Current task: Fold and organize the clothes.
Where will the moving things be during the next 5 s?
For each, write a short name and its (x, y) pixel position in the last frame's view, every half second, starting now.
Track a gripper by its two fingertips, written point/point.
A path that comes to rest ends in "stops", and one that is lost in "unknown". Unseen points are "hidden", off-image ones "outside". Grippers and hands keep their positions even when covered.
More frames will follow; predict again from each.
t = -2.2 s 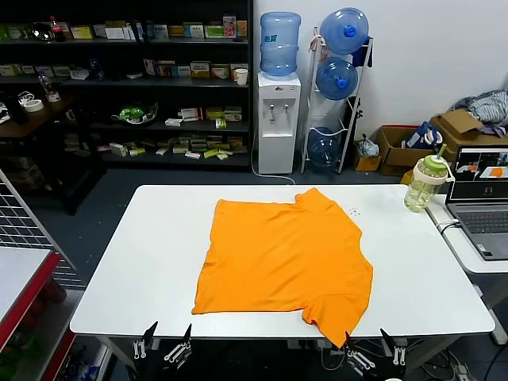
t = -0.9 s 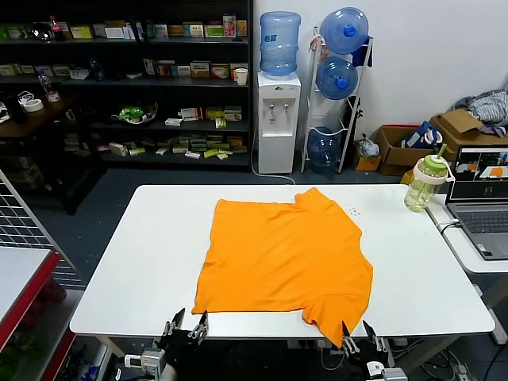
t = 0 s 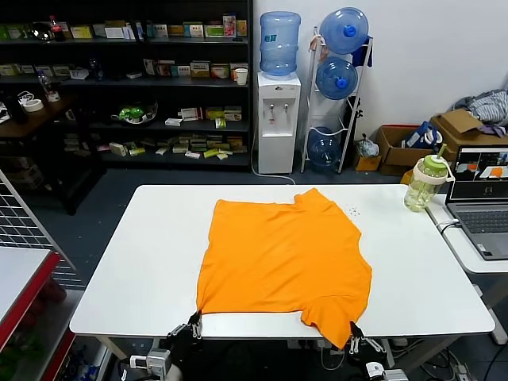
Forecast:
orange T-shirt: (286, 261) (283, 270) (282, 266) (281, 251) (279, 248) (279, 248) (279, 248) (279, 248) (279, 249) (279, 255) (281, 271)
left gripper: (198, 311)/(201, 311) (190, 314)/(193, 314) (191, 296)/(193, 297) (195, 262)/(198, 262) (193, 254)/(200, 254) (183, 265)/(201, 266) (186, 270)/(202, 271) (189, 275)/(203, 275) (193, 276)/(196, 276) (186, 283)/(189, 283) (179, 306)/(184, 306)
right gripper: (350, 321)/(352, 321) (354, 327)/(356, 327) (357, 304)/(359, 304) (347, 257)/(351, 257) (340, 245)/(350, 244) (343, 256)/(366, 255) (345, 268)/(365, 267) (348, 279)/(364, 279) (357, 280)/(362, 280) (368, 285)/(371, 285) (377, 304)/(383, 304)

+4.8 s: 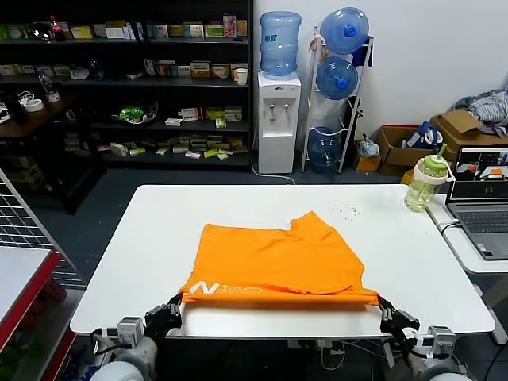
orange T-shirt: (279, 264) (282, 279) (282, 279) (282, 279) (282, 279) (282, 279) (282, 279) (281, 280) (281, 291) (279, 298) (279, 298)
left gripper: (179, 294)/(183, 294) (175, 308)/(186, 309) (170, 266)/(196, 267) (189, 231)/(212, 232) (196, 233)/(215, 234) (204, 234)/(214, 236) (205, 234)/(209, 235) (201, 233)/(203, 233) (199, 256)/(202, 256) (194, 276)/(200, 277) (193, 284)/(200, 284)
right gripper: (377, 295)/(379, 295) (375, 304)/(388, 304) (356, 260)/(383, 260) (329, 219)/(354, 220) (317, 223)/(335, 223) (312, 225)/(321, 225) (317, 220)/(320, 221) (331, 225)/(333, 226) (344, 249)/(348, 249) (346, 273)/(355, 272) (345, 275)/(362, 274)

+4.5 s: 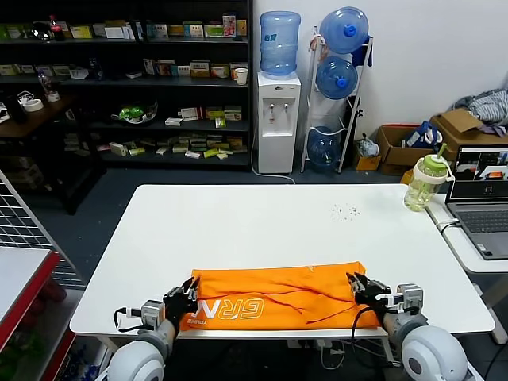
orange T-shirt: (279, 298) (279, 298) (279, 298) (263, 296) (221, 291) (179, 285) (177, 284) (186, 285) (194, 285) stops
left gripper: (194, 276)/(200, 277) (193, 284)/(200, 284) (192, 291)/(201, 290) (176, 291)/(184, 290) (136, 280)/(142, 280) (97, 268)/(100, 270) (123, 266)/(127, 268) (165, 267)/(170, 267) (207, 267)/(213, 267) (193, 266)/(213, 266) (156, 272)/(182, 274)
right gripper: (346, 273)/(355, 272) (345, 275)/(362, 274) (345, 276)/(370, 275) (343, 276)/(374, 276) (341, 275)/(371, 274) (338, 273)/(369, 273) (338, 276)/(369, 275) (338, 279)/(369, 278) (339, 282)/(370, 281) stops

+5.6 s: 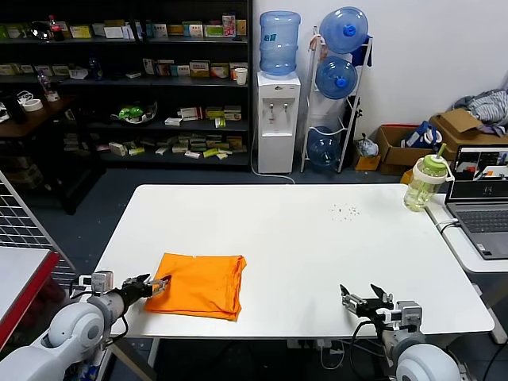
orange T-shirt: (197, 286) (197, 286) (191, 284) (165, 276) (135, 265) (128, 262) (204, 269) (258, 266) (277, 270) stops
left gripper: (150, 274)/(171, 275) (157, 274)/(166, 275) (156, 270)/(159, 271) (133, 254)/(136, 255) (117, 241)/(120, 242) (139, 243)/(142, 245) (236, 250)/(238, 252) (298, 251)/(300, 253) (297, 241)/(304, 242) (220, 232)/(245, 230) (174, 250)/(202, 252)
right gripper: (341, 284)/(371, 284) (341, 284)/(371, 284) (341, 283)/(371, 282) (341, 279)/(371, 278) (343, 276)/(373, 276) (349, 277)/(380, 276) (360, 281)/(392, 282) (365, 284)/(398, 285) (369, 271)/(402, 271) (381, 261)/(414, 259) (387, 271)/(421, 268)

